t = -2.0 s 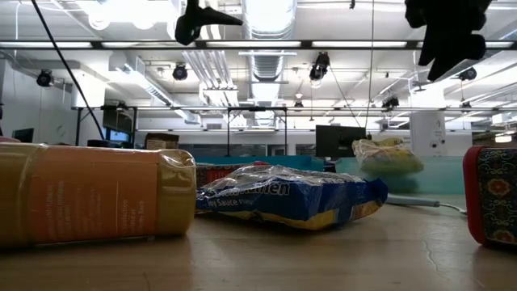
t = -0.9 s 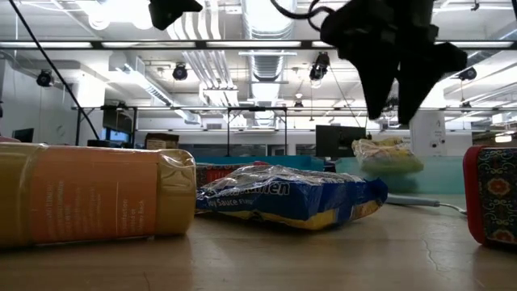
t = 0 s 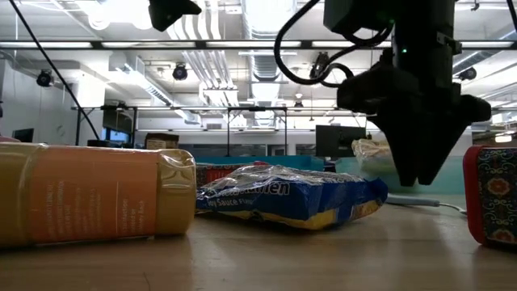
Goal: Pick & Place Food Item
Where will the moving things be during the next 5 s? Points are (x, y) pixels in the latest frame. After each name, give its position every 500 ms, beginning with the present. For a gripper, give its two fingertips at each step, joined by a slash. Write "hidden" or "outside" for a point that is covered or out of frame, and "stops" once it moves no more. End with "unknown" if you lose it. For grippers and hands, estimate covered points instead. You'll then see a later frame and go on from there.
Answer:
grey-handled spoon: (435, 205) (436, 203) (429, 194) (392, 145) (353, 87) (306, 83) (297, 104) (298, 130) (299, 155) (295, 158) (287, 158)
robot's left gripper: (199, 12)/outside (199, 12)/outside (200, 13)/outside (199, 21)/outside (229, 49)/(239, 14) (219, 16)/outside (210, 23)/outside (207, 27)/outside stops
robot's right gripper: (409, 185)/(425, 185) (417, 211)/(433, 211) (424, 210)/(426, 210) (377, 147)/(378, 147) (337, 77)/(337, 78) (295, 80)/(296, 81) (275, 107)/(276, 108) (270, 143)/(271, 143) (292, 159)/(293, 159) (291, 158)/(291, 158) (288, 160)/(288, 160)

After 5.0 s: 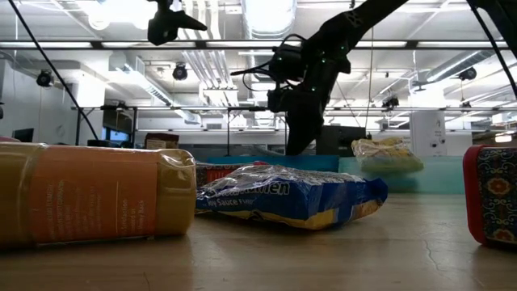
robot's left gripper: (206, 29)/outside (206, 29)/outside (204, 31)/outside (204, 30)/outside (204, 31)/outside (204, 30)/outside (200, 29)/outside (211, 60)/(196, 36) (215, 106)/(187, 80) (222, 123)/(199, 107) (219, 155)/(195, 140)
robot's right gripper: (288, 160)/(288, 160) (291, 169)/(292, 169) (282, 179)/(282, 180) (287, 181)/(287, 182) (289, 183)/(290, 184) (284, 180)/(293, 184) (284, 126)/(291, 133) (310, 90)/(319, 106) (325, 68)/(336, 89) (326, 51)/(333, 74) (329, 29)/(334, 57)

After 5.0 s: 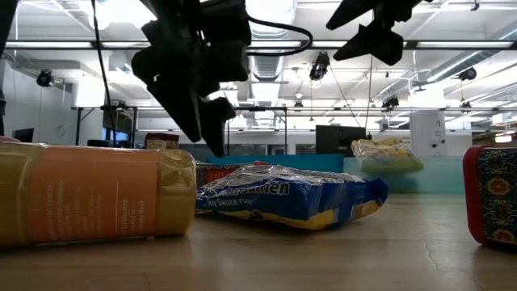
red paprika tin: (231, 181) (234, 181) (236, 181) (238, 181) (238, 181) (238, 181) (238, 181) (240, 181) (240, 165) (240, 137) (250, 76)
robot's left gripper: (219, 155)/(195, 140) (230, 165)/(206, 153) (228, 181)/(201, 183) (218, 194)/(192, 198) (222, 178)/(196, 179) (236, 169)/(213, 168) (238, 171)/(216, 171) (236, 177)/(215, 177) (237, 182)/(220, 184) (223, 158)/(214, 150) (236, 85)/(242, 69)
robot's right gripper: (329, 29)/(334, 57) (326, 21)/(333, 50) (327, 22)/(334, 52) (327, 22)/(333, 51) (327, 22)/(333, 51) (326, 21)/(333, 51) (325, 19)/(332, 49) (324, 18)/(331, 49) (324, 18)/(331, 48) (321, 13)/(328, 44) outside/(319, 28)

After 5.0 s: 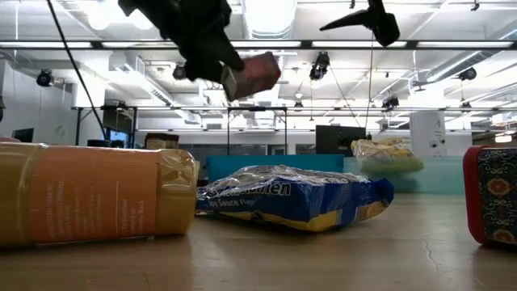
red paprika tin: (250, 76) (259, 56) (260, 10) hidden hidden hidden (259, 15) stops
robot's left gripper: (236, 85)/(242, 69) (245, 63)/(256, 47) (250, 24)/outside outside outside (246, 23)/(259, 5) stops
robot's right gripper: outside/(319, 28) (306, 4)/(319, 31) outside outside outside outside outside outside outside outside/(288, 9) outside/(285, 15)

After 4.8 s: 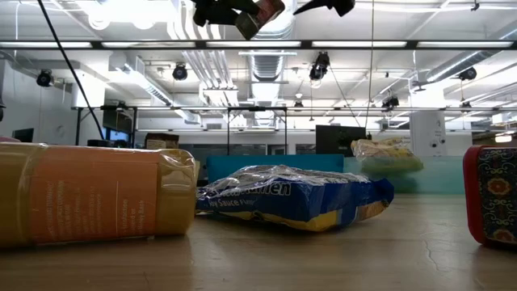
red paprika tin: (259, 15) (261, 13) (262, 11) (263, 9) (265, 7) (271, 4) (277, 2) (264, 8) (251, 14) (251, 15) (250, 19)
robot's left gripper: (247, 22)/(257, 11) (249, 19)/(259, 8) (249, 19)/(259, 6) (251, 16)/(261, 2) (251, 14)/outside (246, 2)/outside (240, 1)/outside (249, 14)/outside (256, 23)/outside (256, 20)/outside (251, 22)/outside
robot's right gripper: outside/(293, 15) outside/(283, 17) outside/(279, 23) outside/(275, 17) outside/(273, 6) outside outside/(281, 5) outside/(267, 19) (256, 2)/(256, 20) stops

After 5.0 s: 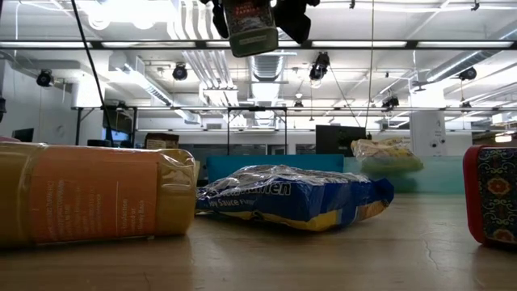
red paprika tin: (250, 19) (241, 23) (208, 49) (175, 79) (151, 116) (144, 126) (137, 136) (129, 146) (120, 158) hidden hidden
robot's left gripper: (251, 22)/outside (244, 28)/(236, 4) (216, 39)/(218, 23) (168, 74)/(179, 70) (145, 113)/(160, 112) (132, 126)/(148, 126) (125, 133)/(142, 133) (129, 142)/(147, 141) (115, 155)/(134, 156) (114, 155)/(133, 156) (112, 155)/(138, 155)
robot's right gripper: outside/(256, 19) outside/(257, 25) outside/(287, 8) outside outside/(347, 4) outside/(351, 15) stops

